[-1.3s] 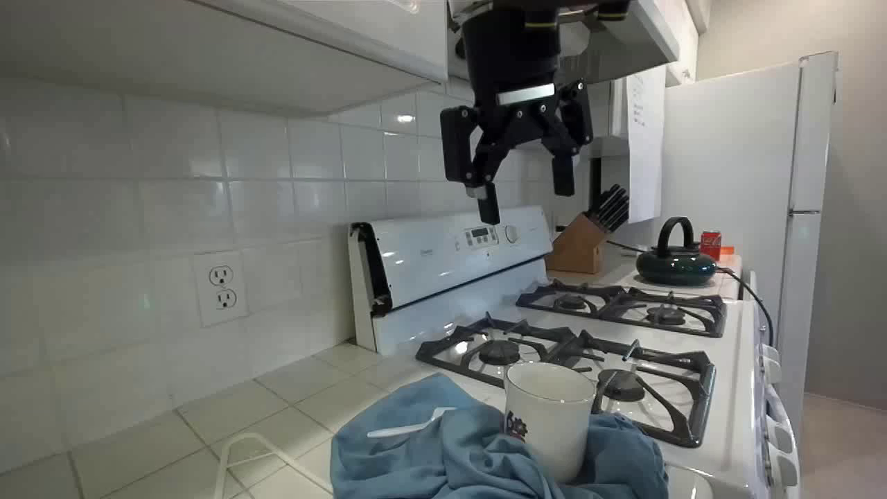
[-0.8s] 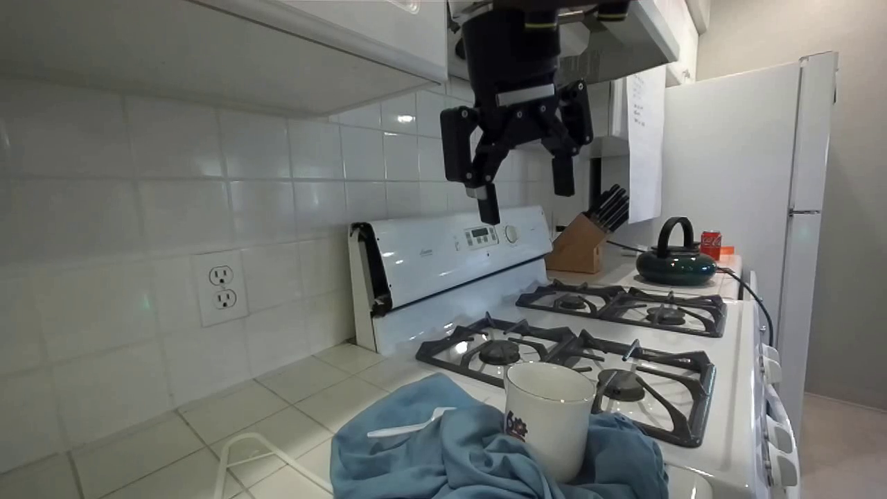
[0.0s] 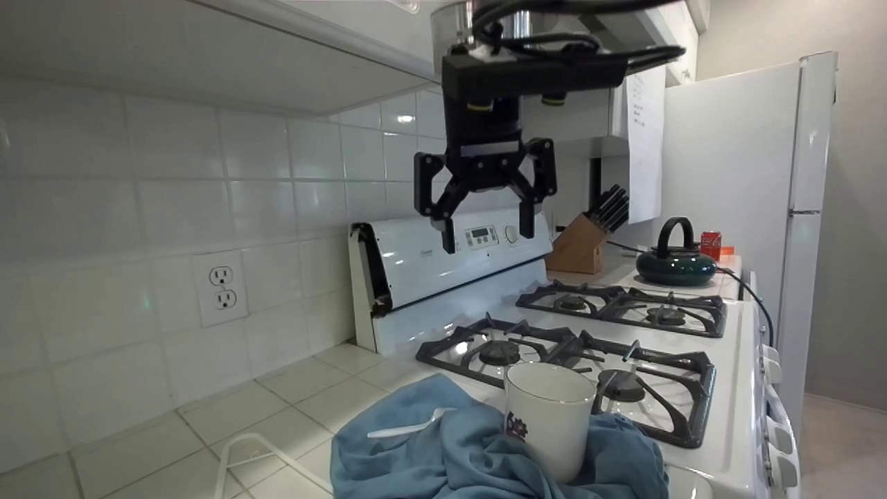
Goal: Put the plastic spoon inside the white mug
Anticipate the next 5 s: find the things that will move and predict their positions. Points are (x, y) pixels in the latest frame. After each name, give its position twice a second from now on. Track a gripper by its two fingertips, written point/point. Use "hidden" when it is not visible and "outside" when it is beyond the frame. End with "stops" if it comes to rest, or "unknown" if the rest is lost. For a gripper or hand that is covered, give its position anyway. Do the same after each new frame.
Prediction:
gripper: (524, 235)/(453, 249) (501, 299)/(423, 308) (485, 327)/(410, 330) (484, 326)/(409, 329) (484, 326)/(409, 329) (484, 326)/(410, 329) (472, 341)/(402, 336) (448, 366)/(384, 351) (444, 371)/(381, 353) (435, 385)/(375, 360) (434, 405)/(376, 375)

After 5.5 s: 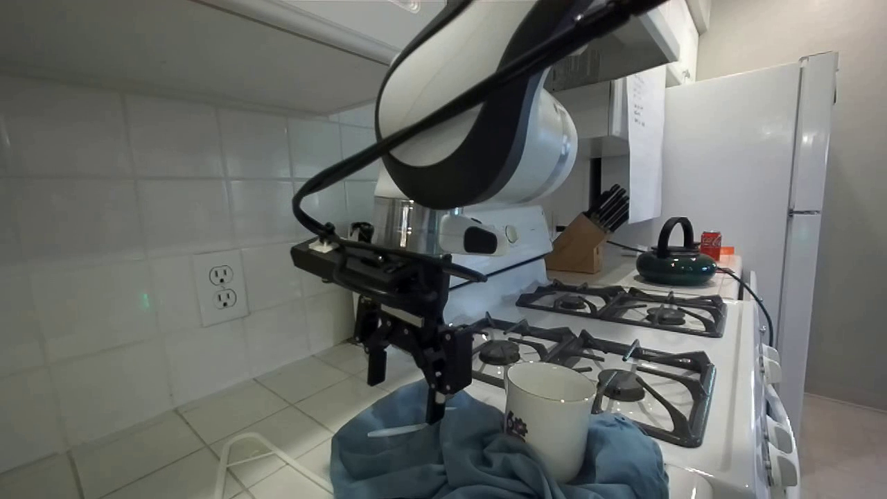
white plastic spoon: (413, 424) (413, 424) (413, 424) (413, 424) (412, 424) (412, 419) (416, 391) (414, 345) (419, 307) (449, 286) (479, 265)
gripper: (431, 418)/(378, 384) (421, 426)/(380, 397) (402, 436)/(373, 414) (394, 436)/(366, 413) (379, 446)/(359, 429) (365, 452)/(362, 449) (367, 435)/(364, 433) (358, 385)/(355, 383) (342, 322)/(338, 319) (379, 284)/(376, 281) (429, 254)/(426, 250)

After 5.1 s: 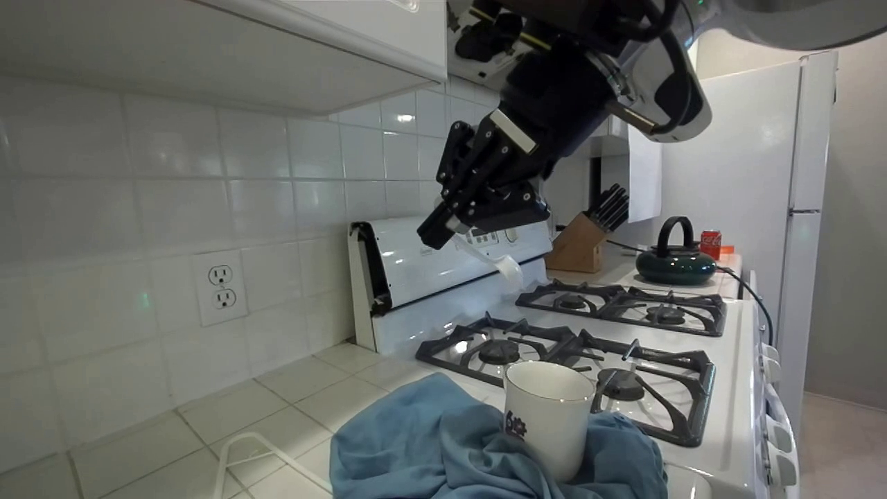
white plastic spoon: (486, 259) (488, 281) (492, 311) (502, 351) (516, 373) (529, 394) hidden hidden hidden hidden hidden
gripper: (428, 244)/(426, 240) (424, 248)/(422, 244) (432, 273)/(431, 270) (443, 319)/(442, 315) (452, 350)/(451, 346) (461, 370)/(453, 344) (457, 422)/(427, 347) outside/(416, 445) (550, 474)/(473, 413) (684, 302)/(555, 279) (807, 215)/(642, 220)

